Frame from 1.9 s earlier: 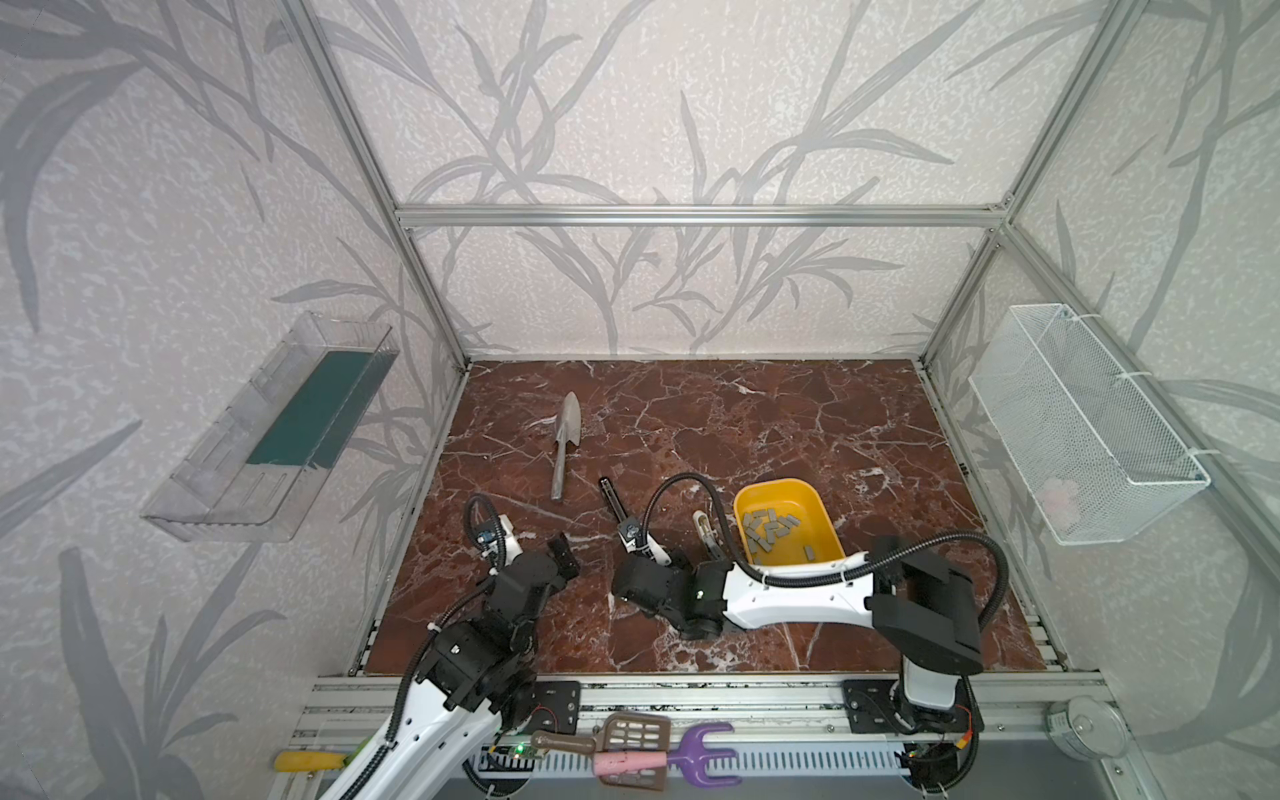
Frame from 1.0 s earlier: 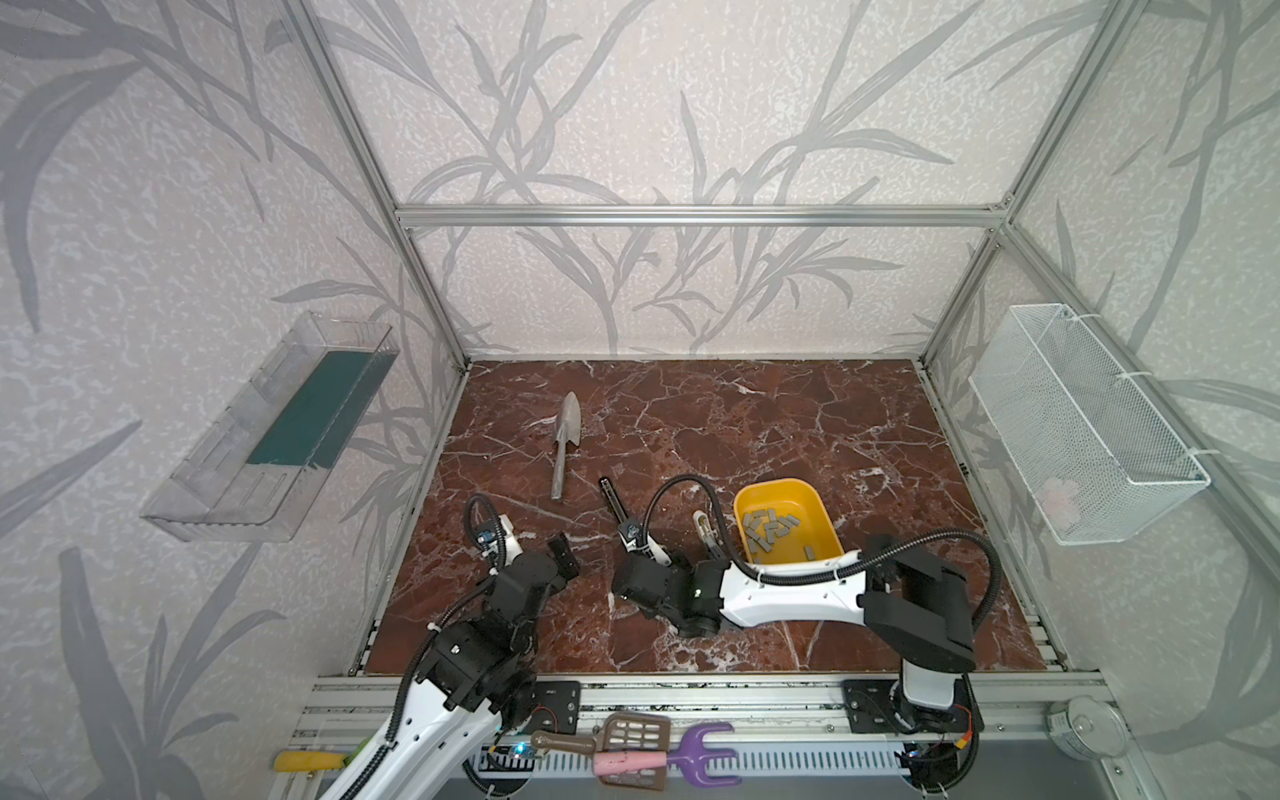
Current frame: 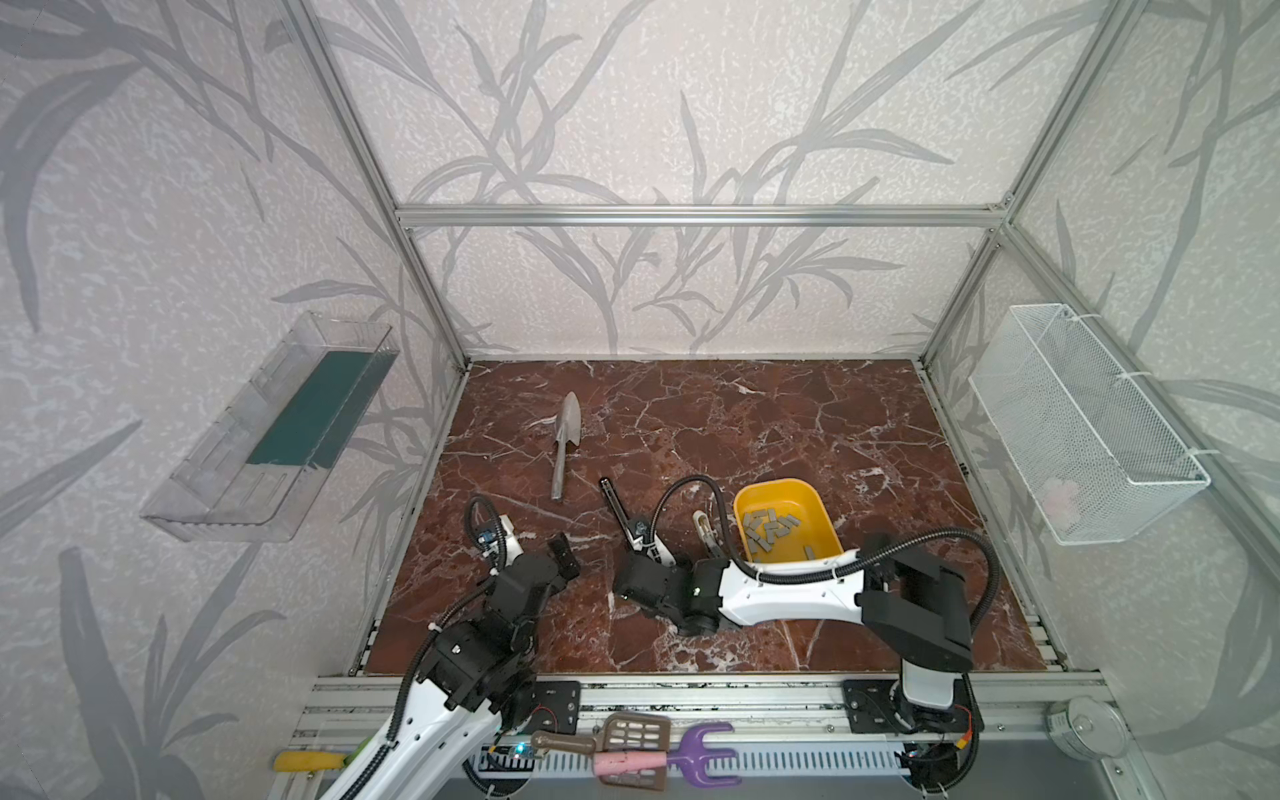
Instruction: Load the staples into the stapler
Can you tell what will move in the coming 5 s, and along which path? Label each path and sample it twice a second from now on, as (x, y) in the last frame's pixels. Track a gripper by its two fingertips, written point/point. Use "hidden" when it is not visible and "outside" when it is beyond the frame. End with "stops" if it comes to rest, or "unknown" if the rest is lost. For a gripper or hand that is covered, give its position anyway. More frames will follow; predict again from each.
robot's left gripper: (514, 560)/(564, 536) (514, 560)/(564, 536) (514, 560)/(563, 535) (514, 559)/(564, 534) (514, 559)/(564, 534) (514, 559)/(564, 534) (514, 559)/(564, 534) (515, 559)/(564, 534) (515, 559)/(564, 534) (527, 538)/(576, 517) (504, 516)/(555, 493)
robot's right gripper: (648, 571)/(653, 568) (650, 571)/(655, 568) (645, 573)/(650, 570) (645, 573)/(650, 570) (647, 573)/(652, 570) (647, 575)/(652, 572) (653, 584)/(658, 581) (652, 590)/(660, 585) (654, 586)/(673, 573) (749, 505)/(767, 499) (779, 518)/(794, 515)

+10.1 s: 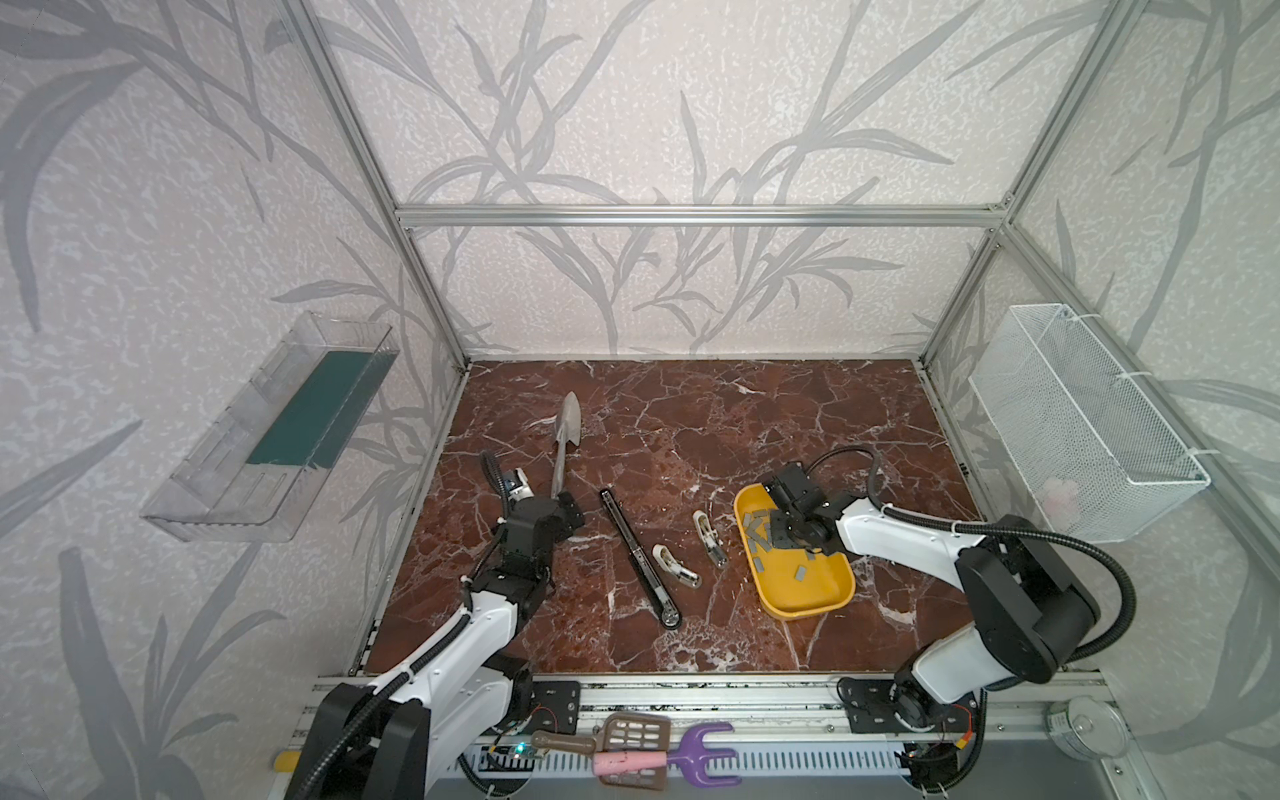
robot's left gripper: (518, 511)/(565, 491) (518, 511)/(565, 491) (518, 511)/(565, 490) (518, 511)/(565, 490) (518, 511)/(565, 490) (524, 519)/(569, 496) (539, 545)/(575, 514) (540, 572)/(577, 543) (564, 554)/(600, 526) (551, 521)/(592, 501) (545, 529)/(588, 509)
robot's right gripper: (784, 529)/(798, 529) (784, 529)/(795, 529) (784, 529)/(794, 529) (784, 529)/(796, 528) (785, 530)/(790, 530) (795, 525)/(801, 525) (735, 491)/(741, 489) (699, 537)/(704, 534) (679, 564)/(683, 560) (687, 573)/(690, 568) (678, 563)/(681, 558)

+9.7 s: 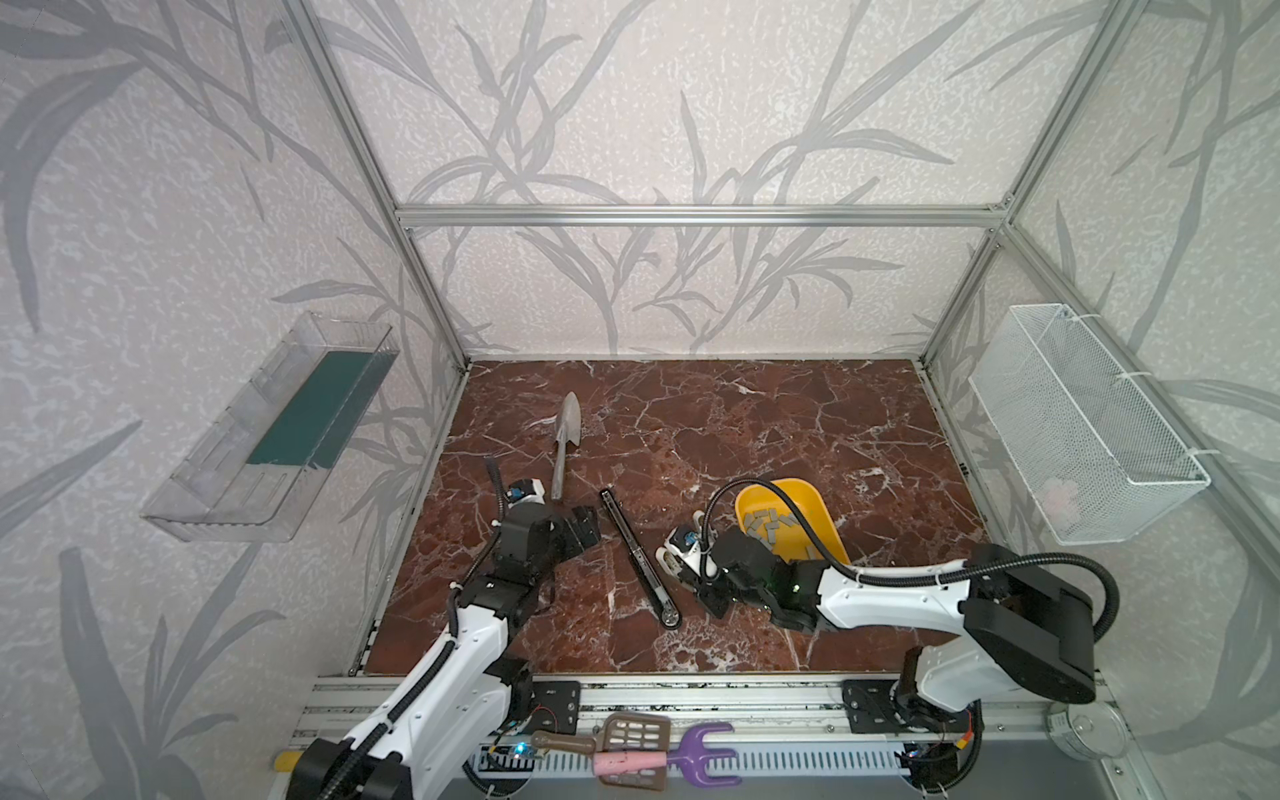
robot's right gripper: (680, 574)/(684, 569) (681, 573)/(684, 569) (679, 573)/(682, 568) (680, 572)/(683, 567) (681, 572)/(684, 568) (682, 574)/(685, 569) (681, 577)/(684, 572) (683, 581)/(686, 576) (686, 591)/(695, 577) (694, 552)/(707, 537) (784, 509)/(798, 505)

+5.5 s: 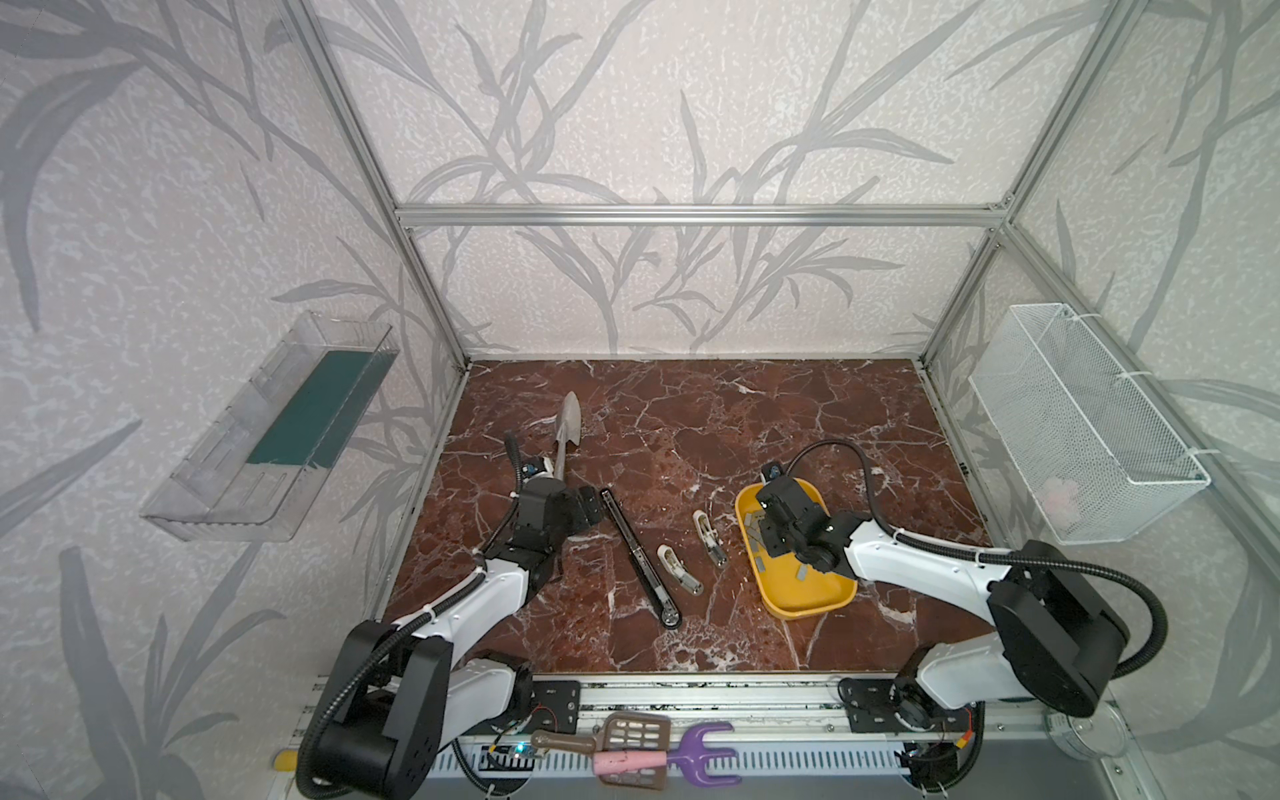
robot's left gripper: (550, 506)/(593, 491) (551, 503)/(594, 489) (551, 503)/(594, 489) (551, 503)/(594, 489) (552, 503)/(595, 489) (552, 503)/(595, 489) (552, 502)/(595, 489) (544, 503)/(589, 487) (522, 520)/(565, 499) stops
robot's right gripper: (773, 521)/(784, 518) (768, 534)/(780, 531) (767, 537)/(779, 533) (770, 535)/(777, 533) (766, 533)/(775, 530) (765, 532)/(775, 530) (767, 532)/(772, 531) (776, 523)/(781, 522) (727, 523)/(731, 519) (702, 554)/(706, 550) (729, 539)/(734, 536)

